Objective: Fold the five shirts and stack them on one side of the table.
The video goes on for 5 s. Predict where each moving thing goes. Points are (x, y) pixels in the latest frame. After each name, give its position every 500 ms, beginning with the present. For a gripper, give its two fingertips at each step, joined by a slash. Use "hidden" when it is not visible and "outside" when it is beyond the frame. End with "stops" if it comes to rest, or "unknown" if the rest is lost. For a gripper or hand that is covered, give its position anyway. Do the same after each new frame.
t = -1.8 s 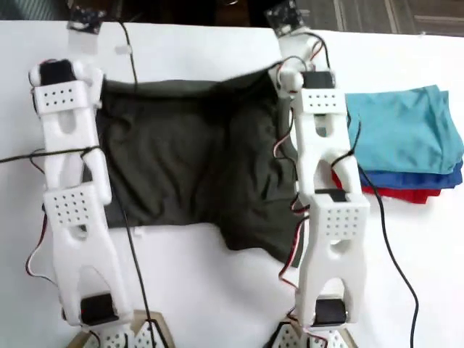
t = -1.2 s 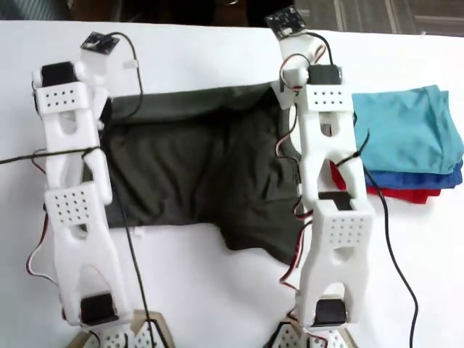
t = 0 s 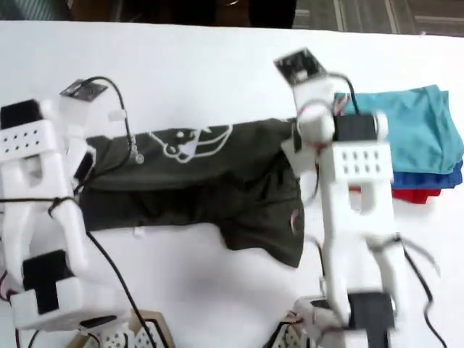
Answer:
left gripper: (73, 187)/(78, 189) (80, 214)/(84, 216) (85, 224)/(89, 226) (84, 220)/(89, 222) (85, 194)/(91, 196) (86, 169)/(94, 170) (88, 148)/(96, 149) (88, 138)/(95, 139) (82, 138)/(90, 138) (76, 146)/(83, 147) (86, 186)/(95, 186)
right gripper: (291, 163)/(296, 162) (299, 205)/(303, 204) (299, 224)/(305, 222) (294, 236)/(302, 233) (279, 208)/(288, 204) (264, 180)/(274, 176) (261, 160)/(271, 156) (276, 148)/(286, 144) (279, 140)/(289, 137) (267, 153)/(277, 149) (253, 210)/(263, 204)

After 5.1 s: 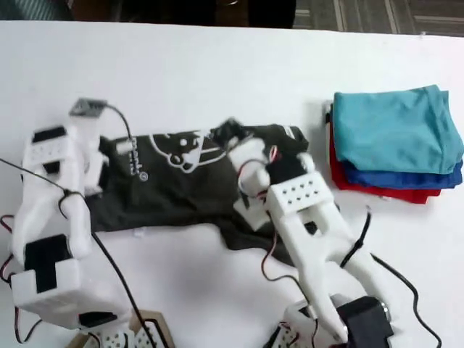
dark printed T-shirt: (202, 184) (202, 184) (202, 184) (202, 184) (202, 184) (202, 184) (202, 184) (201, 182) (198, 178) (194, 172) (191, 170)
left gripper: (89, 195)/(98, 195) (95, 210)/(104, 210) stops
right gripper: (250, 223)/(260, 217) (239, 243)/(252, 236) (235, 244)/(251, 234) (237, 245)/(251, 237) (239, 247)/(251, 239) (241, 252)/(251, 246) (246, 267)/(252, 263) (248, 239)/(253, 236) (248, 203)/(253, 200) (254, 157)/(259, 155) (254, 137)/(260, 135)

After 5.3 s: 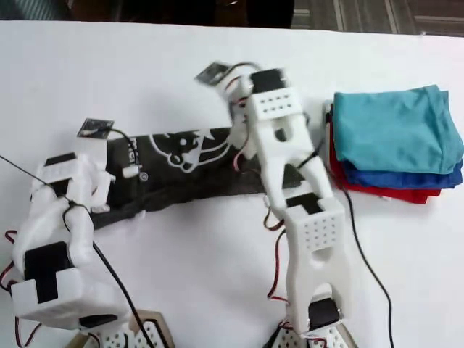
left gripper: (95, 210)/(104, 210) (95, 210)/(104, 210) (95, 210)/(104, 210) (95, 210)/(104, 210) (95, 210)/(104, 210) (96, 211)/(104, 211) (94, 204)/(106, 204) (93, 198)/(108, 198) (90, 187)/(106, 187) (84, 174)/(102, 173) (80, 169)/(96, 167)
right gripper: (237, 148)/(242, 145) (221, 148)/(227, 144) (223, 146)/(230, 142) (221, 148)/(231, 143) (233, 150)/(245, 144) (267, 152)/(278, 146) (285, 174)/(297, 168) (304, 196)/(315, 191) (324, 221)/(335, 216) (346, 247)/(356, 244) (359, 262)/(368, 260)

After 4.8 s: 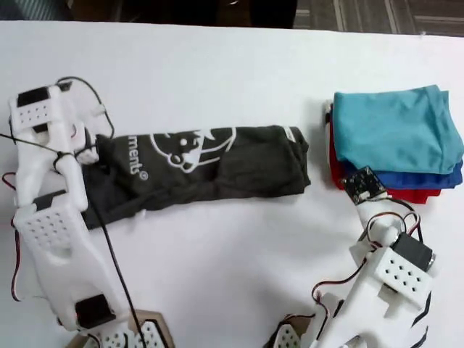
dark printed T-shirt: (191, 170) (190, 170) (193, 170) (194, 170) (144, 179) (140, 180) (165, 175) (190, 169) stops
left gripper: (81, 167)/(99, 165) (78, 173)/(91, 170) (93, 170)/(100, 167) (100, 171)/(107, 169) (27, 181)/(33, 177) (32, 182)/(38, 178) (141, 152)/(146, 152) (211, 147)/(218, 149) (229, 143)/(237, 146) (225, 139)/(235, 142) (194, 139)/(204, 141)
right gripper: (359, 262)/(368, 260) (359, 262)/(368, 260) (361, 263)/(370, 261) (362, 267)/(371, 265) (355, 267)/(364, 268) (352, 270)/(361, 270) stops

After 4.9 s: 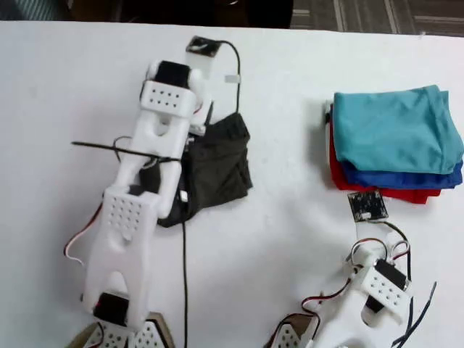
left gripper: (193, 136)/(203, 137) (200, 153)/(210, 155) (226, 168)/(236, 171) (242, 177)/(252, 181) (240, 171)/(250, 175) (236, 157)/(246, 160) (229, 145)/(239, 148) (208, 140)/(218, 143) (183, 138)/(193, 140) (155, 140)/(166, 141) (116, 145)/(127, 145)
right gripper: (352, 270)/(361, 270) (352, 270)/(361, 270) (352, 270)/(361, 270) (352, 270)/(361, 270) (352, 270)/(361, 270) (352, 270)/(361, 270) (352, 270)/(361, 270) (352, 270)/(361, 270) (352, 270)/(361, 270) (352, 270)/(361, 270) (337, 257)/(350, 255)

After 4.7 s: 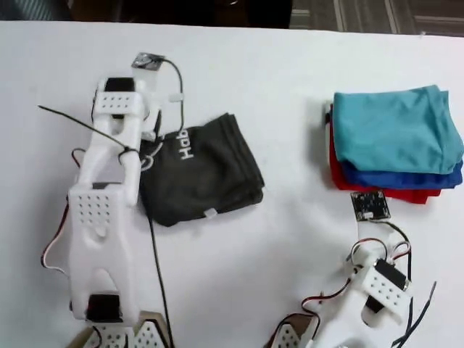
dark printed T-shirt: (196, 171) (196, 171) (196, 171) (196, 171) (196, 171) (196, 171) (196, 171) (196, 171) (197, 171) (216, 159) (286, 116)
left gripper: (144, 141)/(155, 142) (98, 148)/(108, 148) (70, 168)/(81, 166) (70, 207)/(81, 204) (72, 242)/(83, 237) stops
right gripper: (352, 270)/(361, 270) (327, 248)/(342, 245) (296, 231)/(326, 221) (260, 220)/(313, 200) (228, 210)/(304, 181) (229, 160)/(315, 152) (207, 166)/(276, 146) (207, 175)/(261, 157) (212, 172)/(236, 164) (229, 163)/(243, 157) (283, 138)/(295, 132)

